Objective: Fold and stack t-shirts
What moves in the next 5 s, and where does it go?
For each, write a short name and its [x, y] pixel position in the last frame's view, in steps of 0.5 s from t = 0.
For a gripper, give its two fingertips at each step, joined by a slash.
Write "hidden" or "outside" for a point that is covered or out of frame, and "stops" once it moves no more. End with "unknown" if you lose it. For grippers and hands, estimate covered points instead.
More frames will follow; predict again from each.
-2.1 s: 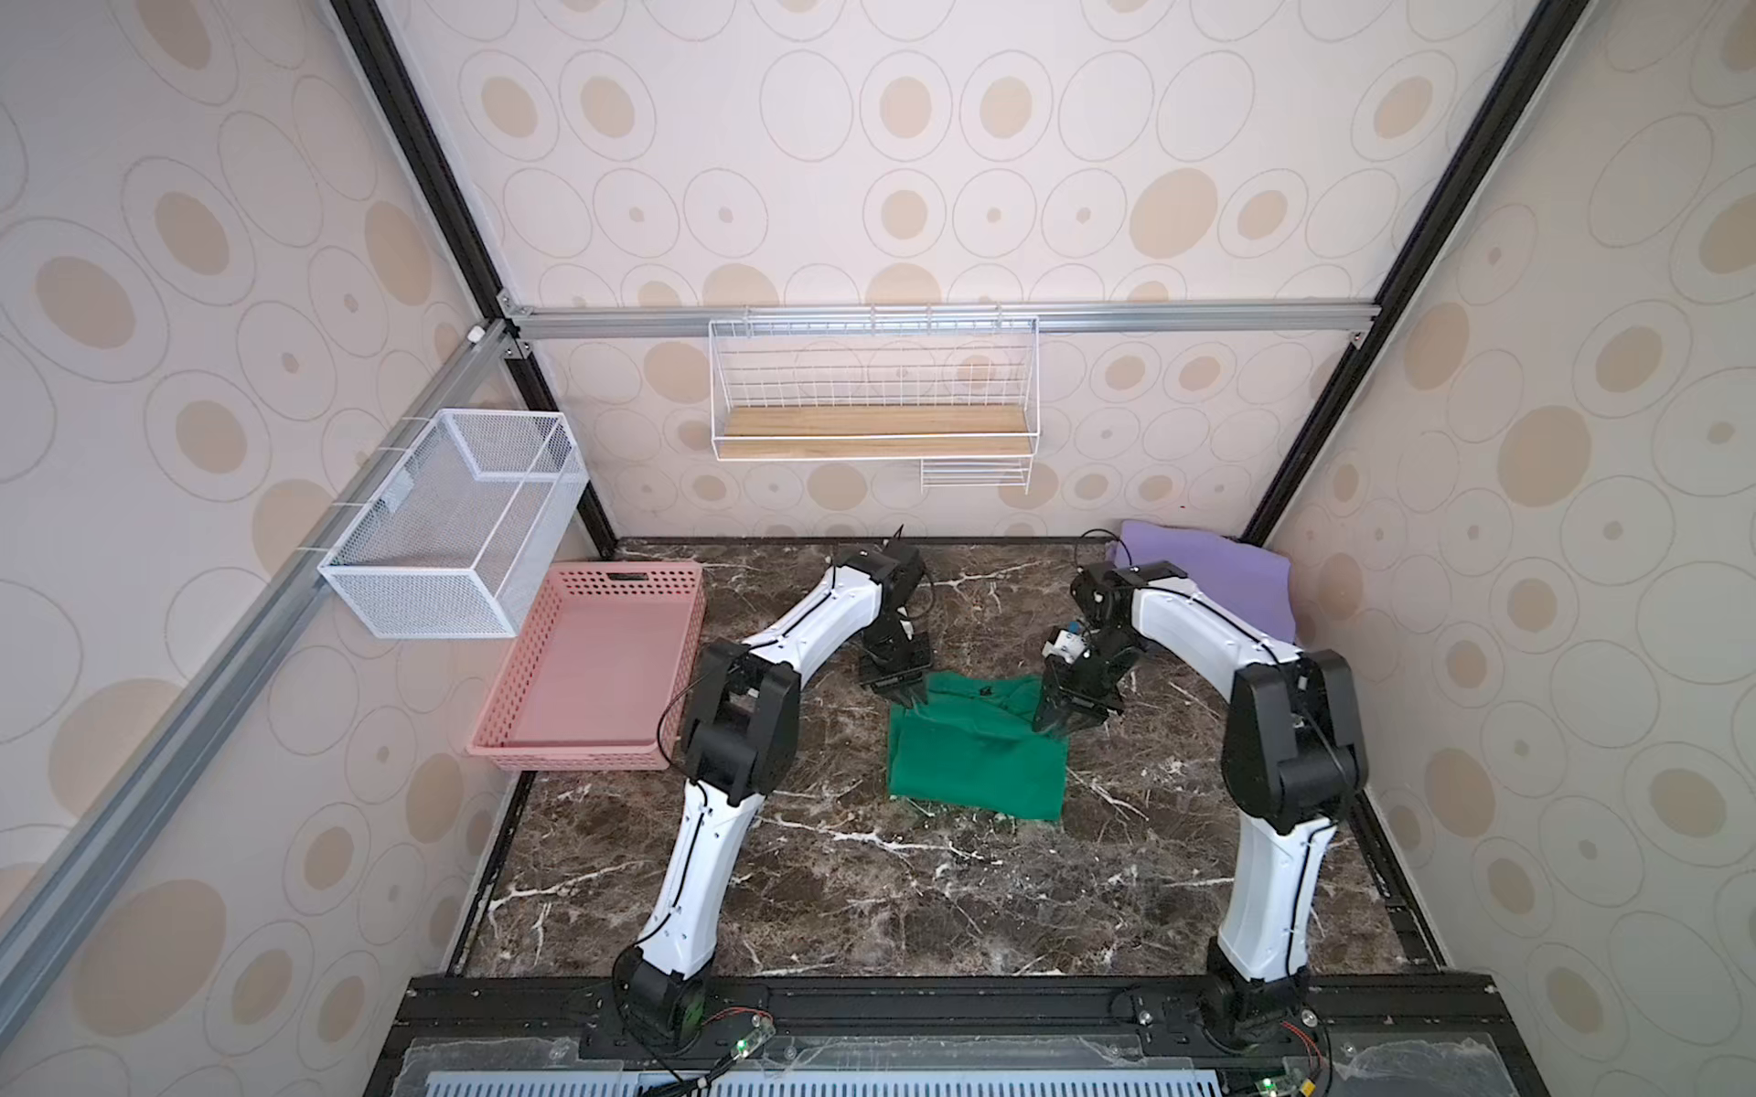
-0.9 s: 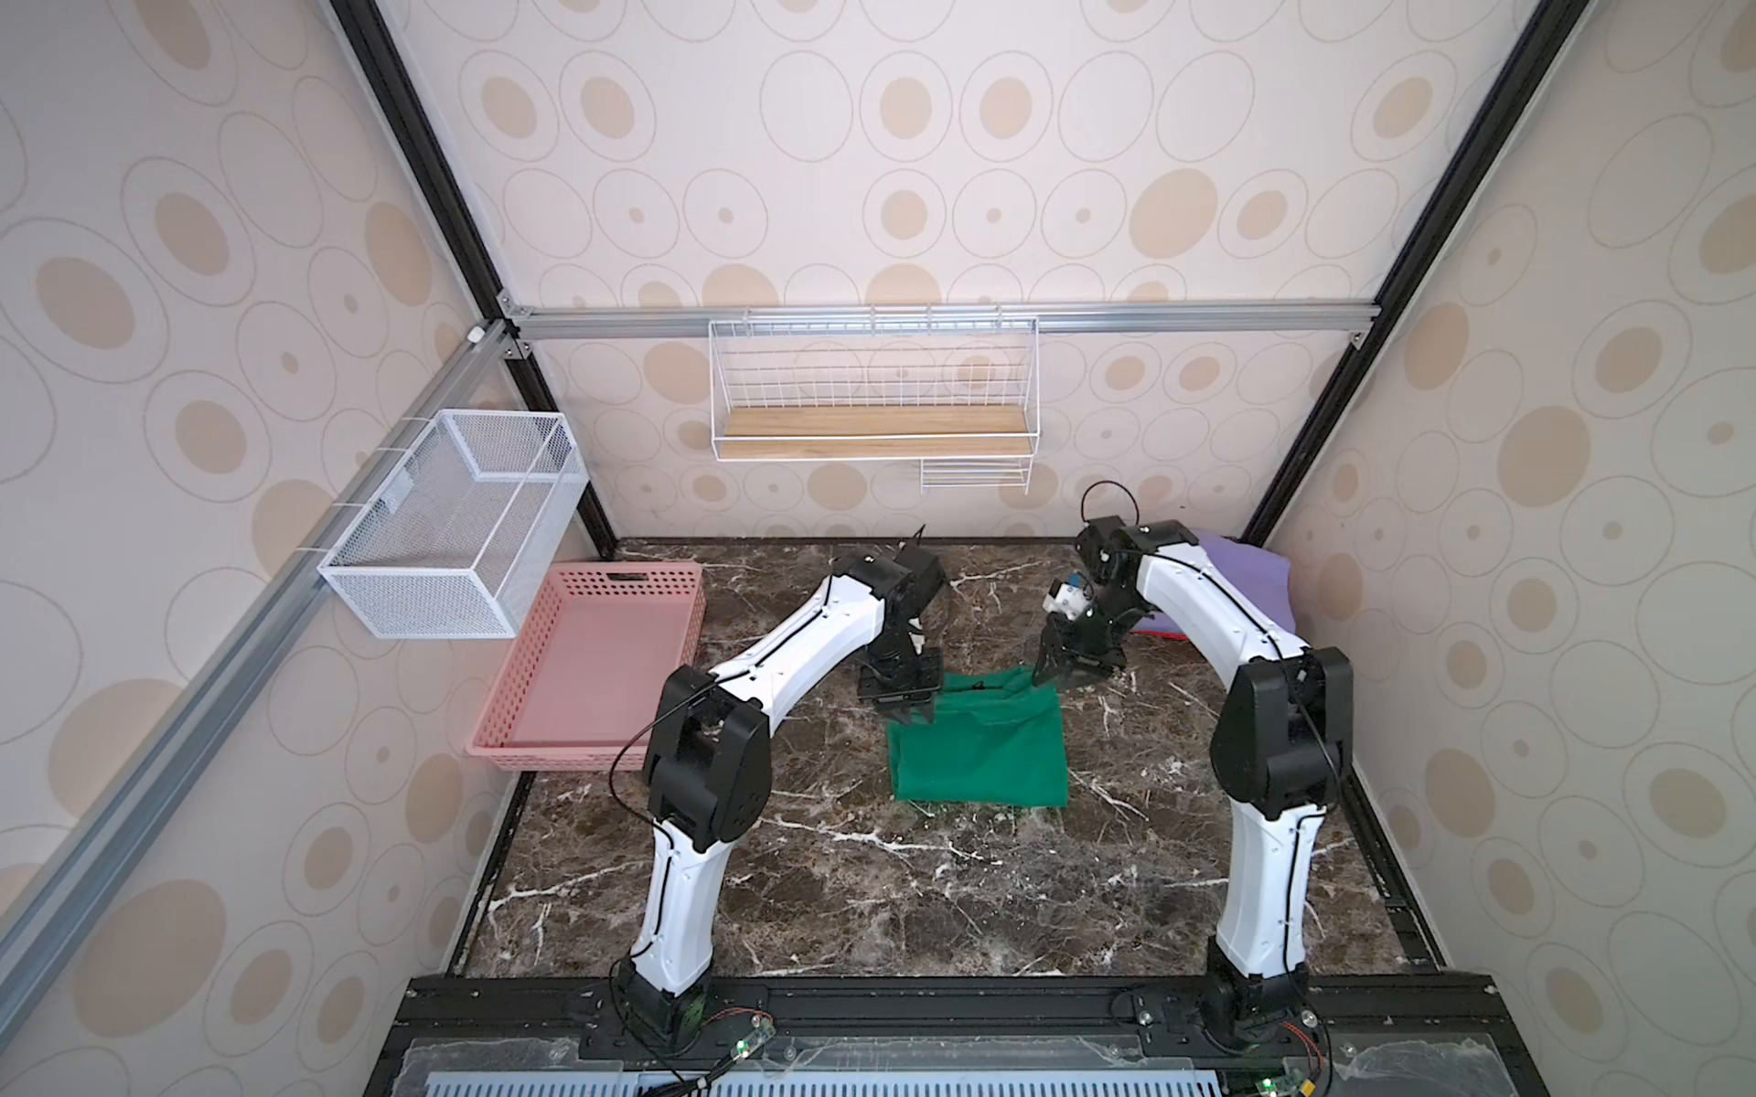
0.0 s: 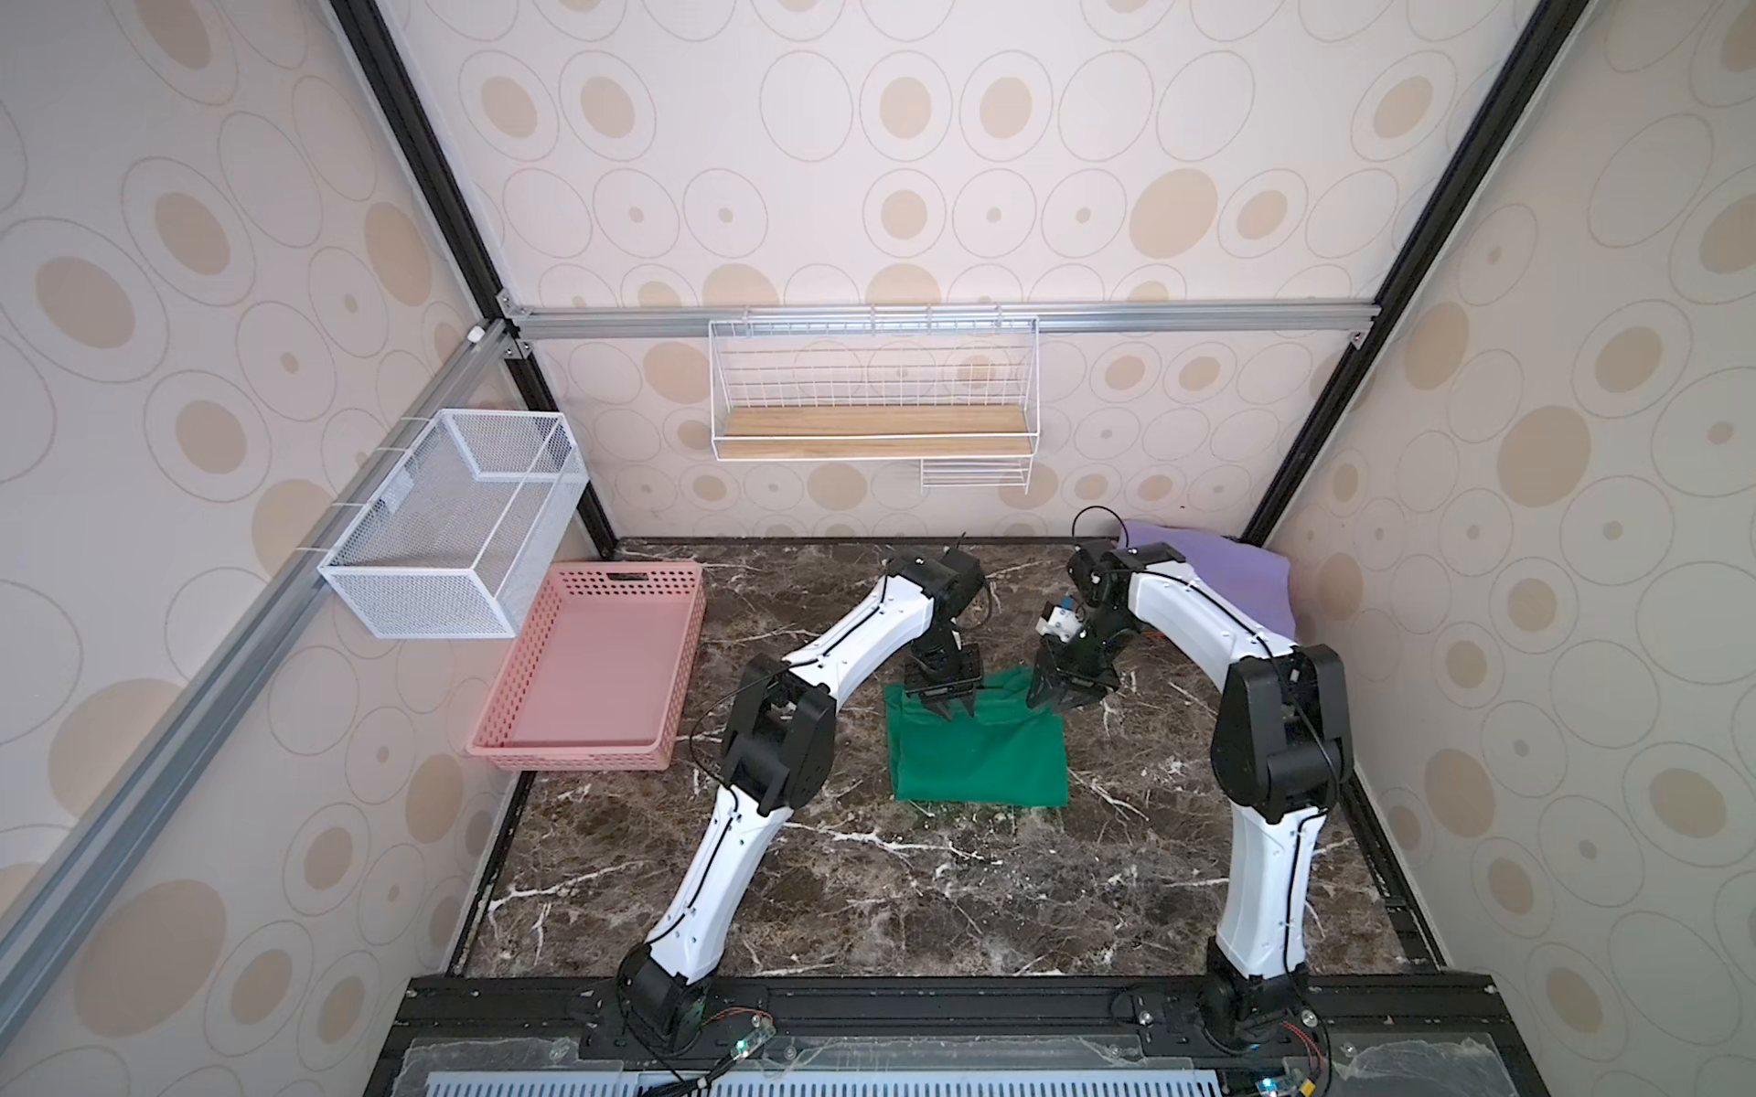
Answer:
robot's left gripper: [953, 715]/[972, 712] [906, 698]/[923, 693] [886, 702]/[902, 695] [879, 707]/[898, 700] [926, 714]/[944, 709] [908, 741]/[927, 737] [901, 746]/[922, 742] [946, 782]/[967, 780] [916, 823]/[936, 822] [901, 739]/[924, 737] [947, 722]/[967, 720]
robot's right gripper: [1028, 704]/[1051, 710] [1004, 706]/[1025, 713] [983, 651]/[1002, 659] [984, 670]/[1006, 679] [958, 673]/[978, 680] [970, 679]/[989, 688] [1009, 716]/[1031, 724] [989, 765]/[1012, 770] [987, 775]/[1010, 781] [1020, 747]/[1058, 756] [1043, 685]/[1086, 709]

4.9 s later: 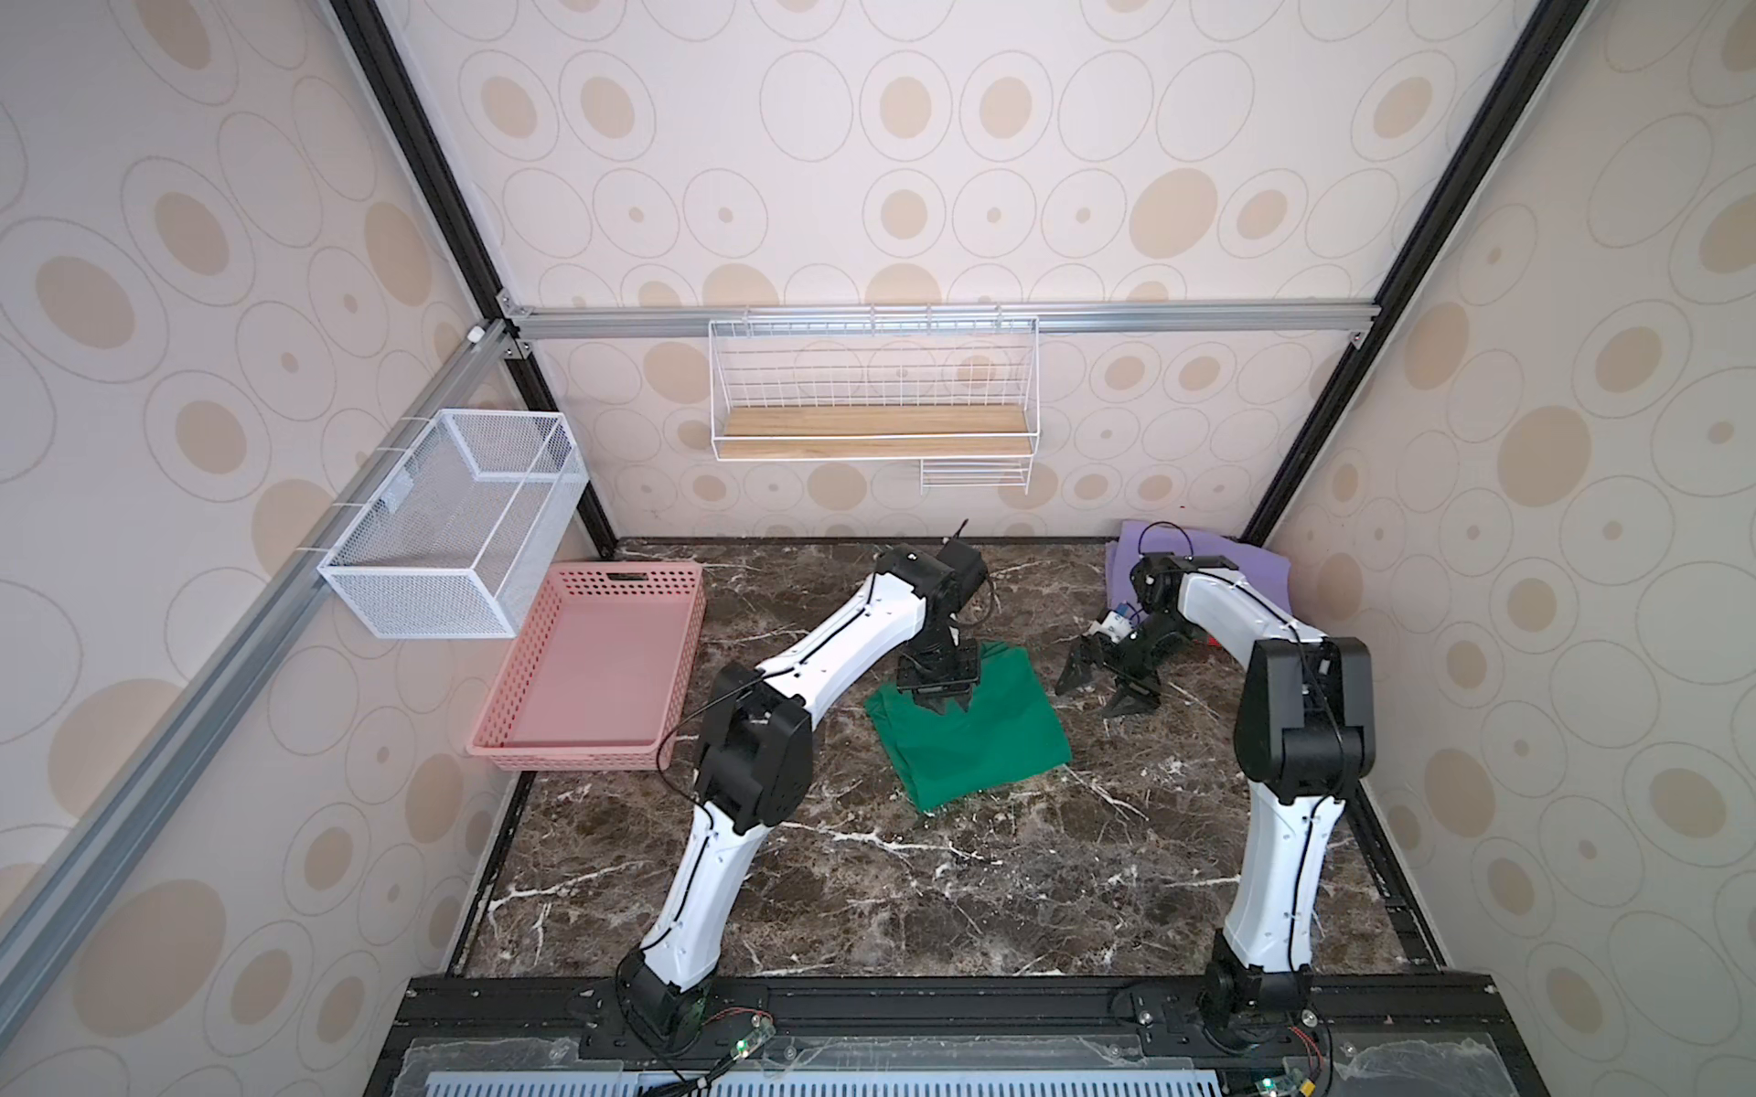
green t-shirt: [969, 727] [969, 727] [941, 732] [900, 738] [900, 732] [991, 636] [1084, 579] [1110, 550] [1136, 521] [1195, 509] [1205, 539]
robot's left gripper: [946, 709]/[967, 706] [926, 750]/[946, 748] [907, 758]/[927, 755] [899, 749]/[921, 744] [894, 726]/[917, 721] [893, 708]/[916, 702] [886, 710]/[910, 704] [885, 709]/[908, 703] [882, 725]/[906, 719] stops
robot's right gripper: [1057, 691]/[1101, 714] [1016, 680]/[1055, 705] [978, 701]/[1006, 728] [954, 722]/[958, 726] [957, 709]/[959, 710] [1016, 595]/[1017, 596] [1097, 538]/[1098, 540] [1135, 502]/[1136, 503] [1163, 486]/[1164, 488] [1256, 481]/[1257, 483] [1240, 514]/[1240, 516]

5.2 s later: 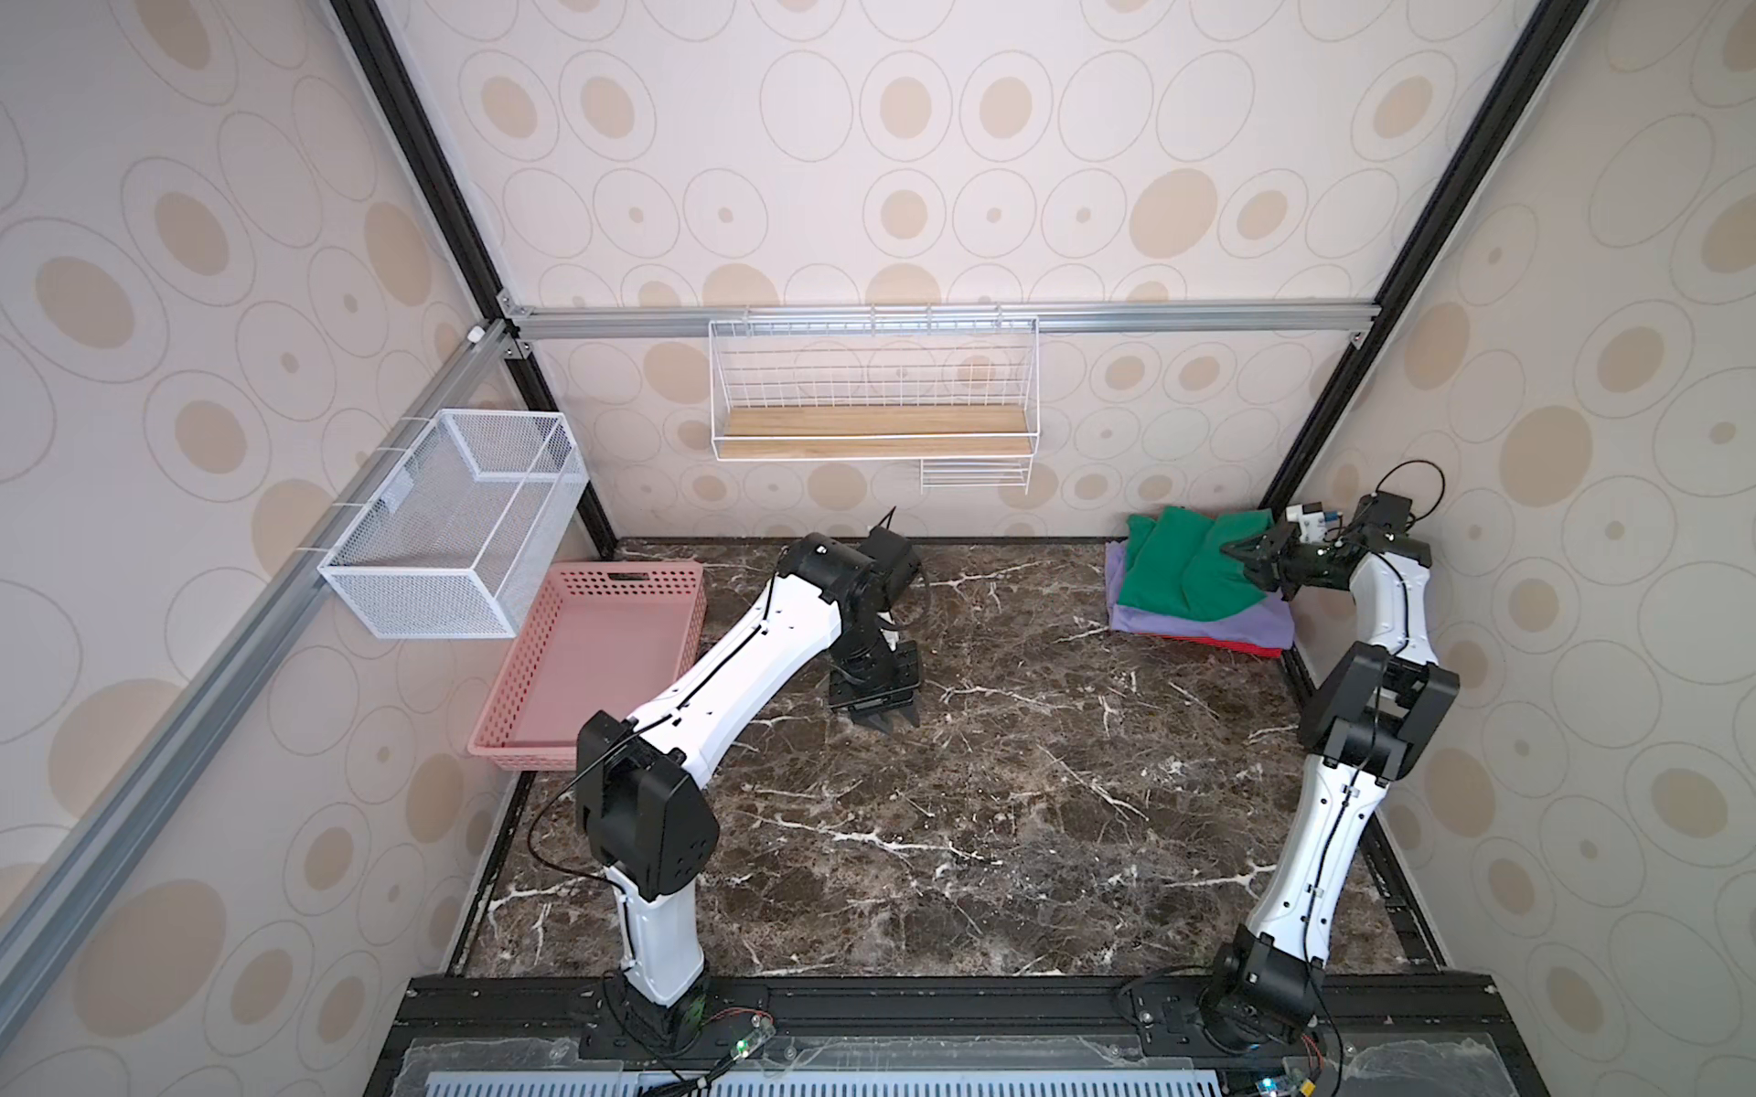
robot's left gripper: [894, 728]/[917, 722] [900, 724]/[923, 718] [894, 735]/[917, 729] [875, 736]/[899, 730] [877, 722]/[900, 717] [754, 662]/[791, 666] [612, 707]/[683, 695] [630, 703]/[698, 688] stops
robot's right gripper: [1223, 546]/[1226, 558] [1228, 504]/[1260, 544] [1210, 513]/[1241, 551] [1185, 556]/[1212, 594] [1272, 530]/[1332, 570] [1177, 573]/[1255, 560] [1160, 696]/[1226, 680] [1154, 685]/[1219, 676] [1158, 697]/[1228, 695] stops

